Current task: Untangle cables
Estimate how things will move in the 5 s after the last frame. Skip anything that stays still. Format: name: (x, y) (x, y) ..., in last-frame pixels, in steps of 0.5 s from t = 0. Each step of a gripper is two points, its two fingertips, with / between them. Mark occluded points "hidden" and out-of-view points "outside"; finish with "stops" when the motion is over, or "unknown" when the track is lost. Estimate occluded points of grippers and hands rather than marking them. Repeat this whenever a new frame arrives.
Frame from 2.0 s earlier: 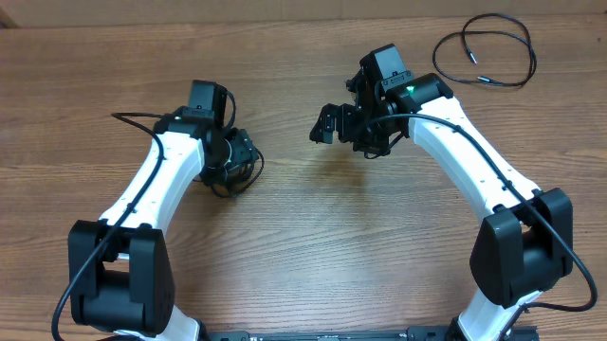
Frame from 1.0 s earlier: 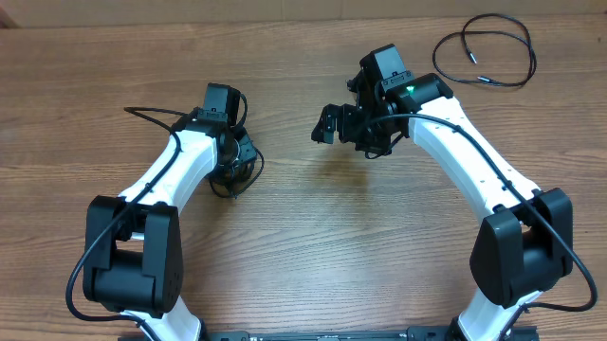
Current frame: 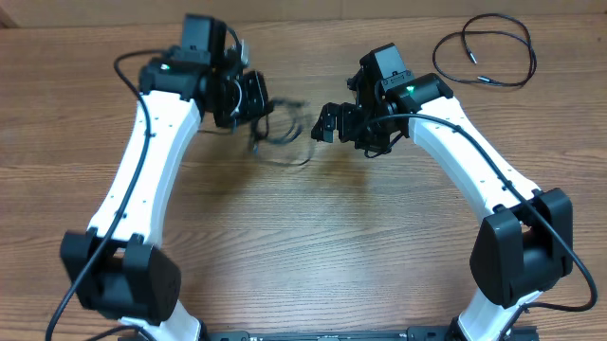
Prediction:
coiled black cable with silver tip: (282, 123) (291, 110) (287, 121) (305, 136) (312, 138) (291, 147) (250, 169) (230, 184) (246, 180) (263, 179) (281, 182)
long black USB cable: (282, 133) (296, 126) (287, 135) (309, 151) (315, 154) (289, 152) (258, 153) (247, 149) (266, 137) (282, 128) (285, 129)
robot's left gripper: (273, 105)/(273, 105) (280, 103)/(281, 103) (284, 107)/(285, 107) (296, 120)/(296, 120) (246, 134)/(246, 134) (209, 144)/(210, 144) (186, 145)/(186, 144) (283, 121)/(283, 121) (278, 85)/(278, 85) (291, 82)/(291, 82) (258, 91)/(258, 91)
robot's right gripper: (316, 137)/(355, 144) (312, 139)/(349, 148) (305, 138)/(340, 146) (321, 143)/(363, 151) (339, 139)/(382, 151) (337, 140)/(380, 152) (342, 138)/(385, 150) stops

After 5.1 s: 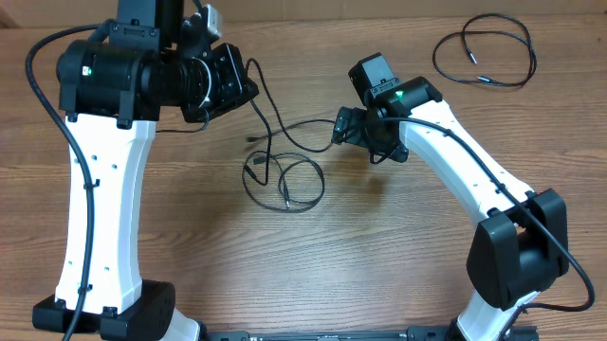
long black USB cable: (285, 129) (277, 136) (298, 147) (317, 149) (325, 154) stops
robot's left gripper: (255, 91)/(256, 91) (267, 99)/(267, 99) (297, 109)/(298, 109) (323, 116)/(323, 116) (326, 126)/(332, 127) (293, 119)/(320, 119) (250, 129)/(279, 123) (266, 167)/(297, 167) (282, 179)/(308, 181) (301, 171)/(301, 171) (289, 151)/(327, 154)
robot's right gripper: (342, 139)/(385, 151) (341, 137)/(384, 149) (340, 136)/(383, 148) (340, 135)/(383, 147) (340, 134)/(383, 146) (340, 135)/(383, 147) (340, 135)/(383, 147) (349, 137)/(392, 151) (375, 133)/(417, 151) stops

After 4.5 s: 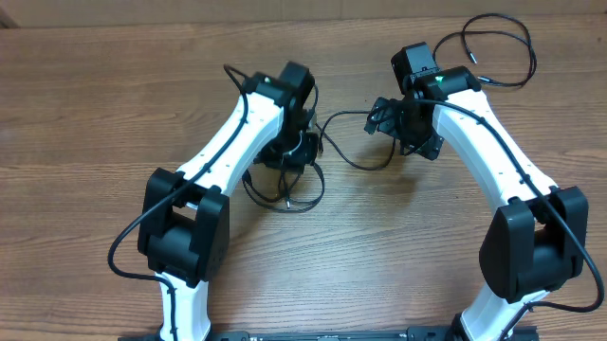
long black USB cable: (321, 152) (321, 152) (322, 152) (320, 142) (317, 125) (316, 111) (323, 104) (328, 99) stops
robot's left gripper: (302, 168)/(302, 168) (290, 153)/(327, 156) (297, 163)/(318, 165) (295, 158)/(309, 159) (307, 157)/(307, 157) (318, 78)/(318, 78) (322, 87)/(323, 87) (276, 97)/(321, 102) (248, 105)/(299, 106) (214, 130)/(262, 118) (195, 134)/(241, 116)
robot's right gripper: (374, 132)/(416, 149) (375, 132)/(416, 150) (374, 131)/(416, 149) (374, 130)/(416, 148) (374, 131)/(416, 148) (374, 130)/(416, 148) (374, 130)/(416, 148) (374, 130)/(416, 148) (373, 130)/(414, 148) (354, 129)/(396, 143) (321, 94)/(363, 92)

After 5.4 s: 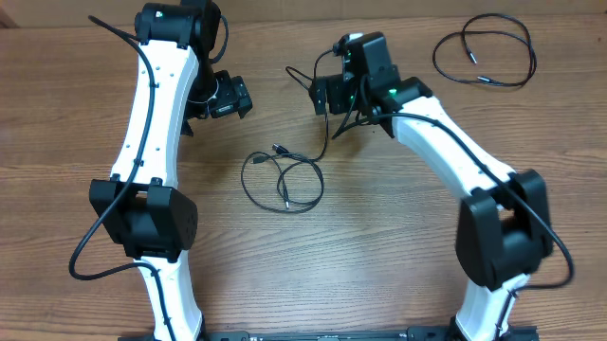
long black USB cable: (328, 99) (328, 99) (336, 93) (396, 66) (513, 76) (556, 95) (569, 116) (551, 128) (532, 130) (518, 129) (518, 129)
robot's right gripper: (314, 96)/(354, 87) (314, 112)/(335, 104) (331, 107)/(331, 107) (412, 46)/(412, 46) (530, 37)/(530, 37) outside (605, 75)/(605, 75) (568, 100)/(569, 101) (517, 104)/(519, 106) (479, 101)/(498, 124) (474, 105)/(503, 137)

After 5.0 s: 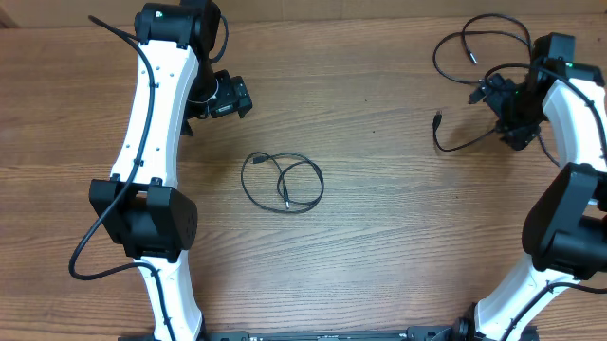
long black USB cable: (518, 129) (518, 129) (513, 129) (503, 127) (503, 127) (503, 127) (503, 127) (503, 127) (503, 124) (502, 117) (502, 115)
robot's right gripper: (474, 105)/(503, 137) (521, 98)/(524, 102) (493, 128)/(494, 128) (468, 128)/(468, 128) (511, 100)/(528, 115) (546, 143)/(571, 179) (547, 148)/(567, 181) (554, 149)/(569, 173) (556, 149)/(567, 167) (556, 134)/(566, 153) (541, 125)/(555, 151)

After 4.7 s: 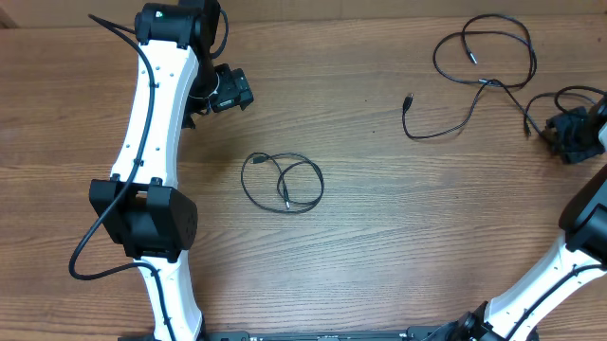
robot's right gripper: (550, 129)/(560, 150) (536, 129)/(554, 161) (525, 96)/(544, 130) (455, 99)/(484, 123) (460, 110)/(480, 126) (469, 113)/(470, 113) (469, 112)/(469, 112) (467, 120)/(469, 121) (452, 116)/(490, 136) (472, 103)/(512, 131) (418, 117)/(457, 140)

